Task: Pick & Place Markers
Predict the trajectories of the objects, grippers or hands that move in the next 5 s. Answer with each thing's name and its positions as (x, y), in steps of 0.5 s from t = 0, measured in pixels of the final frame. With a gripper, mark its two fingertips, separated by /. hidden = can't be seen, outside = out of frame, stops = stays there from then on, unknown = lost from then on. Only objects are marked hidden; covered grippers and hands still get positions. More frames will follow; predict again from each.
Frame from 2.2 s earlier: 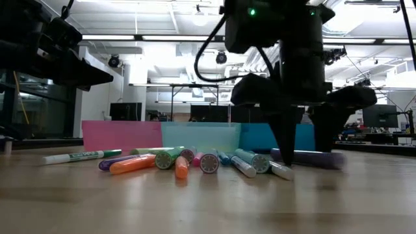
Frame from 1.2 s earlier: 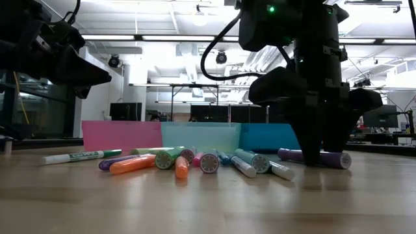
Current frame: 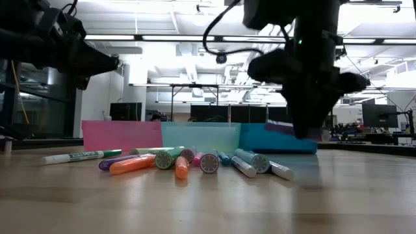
thick purple marker: (297, 131) (255, 73) (232, 38) (220, 16) (219, 11) (220, 10) (218, 19) (204, 42) (174, 70) (152, 94) (145, 112)
robot's left gripper: (117, 65)/(116, 61) (129, 54)/(127, 38) (175, 31)/(177, 15) (204, 19)/(207, 2) (225, 14)/outside (227, 9)/(228, 5) (227, 10)/(228, 6) (214, 36)/(217, 34) (173, 70)/(175, 69) (149, 108)/(150, 109) (138, 127)/(137, 128)
robot's right gripper: (300, 136)/(306, 136) (256, 79)/(260, 81) (225, 34)/(226, 38) (220, 17)/(221, 21) (217, 12)/(218, 15) (218, 12)/(218, 16) (219, 11)/(219, 17) (252, 20)/(257, 32) (263, 30)/(268, 41) stops

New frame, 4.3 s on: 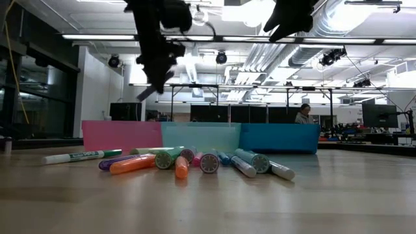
thick purple marker: (155, 86) (148, 105) (140, 124) hidden hidden hidden hidden hidden hidden hidden hidden
robot's left gripper: (159, 94)/(160, 95) (139, 122)/(138, 123) (138, 130)/(136, 130) (140, 129)/(135, 131) (137, 124)/(139, 125) (142, 112)/(150, 113) (140, 107)/(150, 107) (125, 119)/(140, 120) (99, 116)/(117, 118) (85, 140)/(105, 141) (84, 158)/(106, 158)
robot's right gripper: (263, 31)/(268, 41) (263, 30)/(268, 41) (264, 30)/(269, 41) (266, 33)/(272, 43) (266, 33)/(272, 44) (277, 43)/(284, 52) (301, 59)/(308, 63) (319, 53)/(326, 56) (338, 66)/(345, 72) (329, 65)/(336, 72) (329, 65)/(336, 72)

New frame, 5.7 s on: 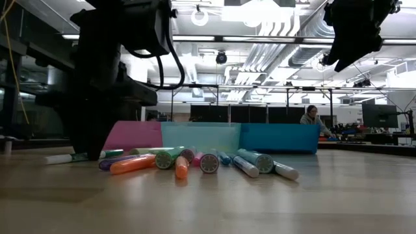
green-capped white Expo marker: (84, 157) (69, 158) (57, 160) (106, 156) (127, 155) (135, 155) (143, 155) (140, 155) stops
thick green marker: (170, 158) (170, 158) (170, 158) (170, 158) (170, 158) (170, 158) (171, 158) (181, 157) stops
thick light green marker: (155, 153) (155, 153) (155, 153) (155, 153) (155, 153) (156, 153) (157, 153) (170, 154) stops
thick mauve marker: (188, 155) (188, 155) (188, 155) (188, 155) (188, 155) (188, 155) (188, 155) (199, 155) stops
pink highlighter: (198, 159) (198, 159) (198, 159) (198, 159) (198, 159) (198, 159) (198, 159) (207, 159) stops
robot's left gripper: (61, 166)/(70, 167) (44, 167)/(46, 167) (52, 168)/(54, 168) (117, 158)/(118, 158) (135, 144)/(135, 144) (129, 147)/(131, 147) (137, 150)/(150, 148) (135, 163)/(148, 161) (120, 165)/(132, 168) (108, 174)/(119, 177) (110, 176)/(114, 177)
robot's right gripper: (328, 65)/(335, 72) (329, 65)/(336, 72) (329, 64)/(336, 72) (322, 59)/(327, 68) (300, 60)/(299, 71) (298, 75)/(298, 84) (298, 75)/(299, 85) stops

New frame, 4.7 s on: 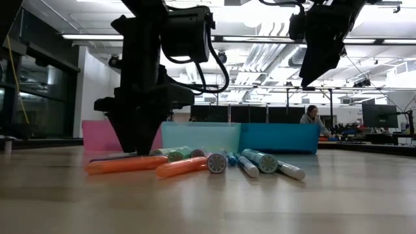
green-capped white Expo marker: (140, 155) (138, 155) (136, 154) (182, 124) (231, 72) (248, 50) (262, 32) (265, 27) (268, 45) (277, 72) (278, 96)
thick light green marker: (170, 154) (168, 154) (161, 154) stops
robot's left gripper: (108, 174)/(117, 178) (111, 177)/(112, 177) (129, 155)/(130, 156) (172, 125)/(173, 125) (223, 75)/(224, 74) (245, 47)/(246, 46) (255, 40)/(255, 39) (258, 37)/(260, 36) (244, 47)/(251, 43) (217, 59)/(223, 58) (206, 65)/(211, 65)
robot's right gripper: (300, 77)/(301, 86) (300, 77)/(301, 86) (301, 84)/(302, 94) (289, 89)/(288, 104) (269, 66)/(269, 84) (263, 23)/(261, 44) (262, 16)/(259, 36) (261, 23)/(261, 25) (262, 38)/(262, 40) (272, 70)/(272, 71) (274, 99)/(274, 99)

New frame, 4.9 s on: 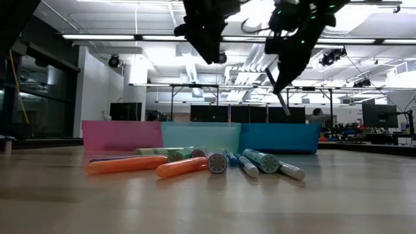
green-capped white Expo marker: (278, 92) (278, 112) (280, 124) hidden hidden hidden hidden hidden hidden hidden hidden
robot's left gripper: (208, 65)/(214, 64) (202, 67)/(207, 67) (188, 72)/(192, 69) (194, 69)/(198, 66) (194, 63)/(196, 60) (170, 57)/(171, 52) (162, 46)/(159, 38) (150, 46)/(146, 37) (145, 45)/(140, 37) (145, 46)/(141, 38) (144, 56)/(140, 48)
robot's right gripper: (273, 94)/(273, 94) (276, 118)/(275, 118) (281, 134)/(281, 134) (282, 134)/(280, 133) (272, 116)/(275, 116) (259, 77)/(263, 78) (247, 80)/(262, 85) (251, 113)/(272, 117) (253, 147)/(275, 147) (244, 150)/(268, 152) (249, 166)/(275, 169)

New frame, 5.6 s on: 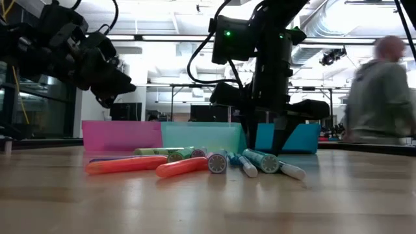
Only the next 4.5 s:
dark-capped white marker: hidden hidden (273, 153) (277, 143) (281, 133) (284, 112) (283, 95) (281, 109) (282, 123) hidden
white dry-erase marker: (285, 168) (290, 168) stops
robot's right gripper: (252, 167)/(272, 169) (268, 169)/(282, 169) (284, 171)/(297, 170) (286, 170)/(288, 170) (288, 155)/(289, 155) (288, 102)/(289, 103) (285, 98)/(285, 98) (279, 113)/(279, 112) (280, 131)/(279, 131) (276, 139)/(275, 138)

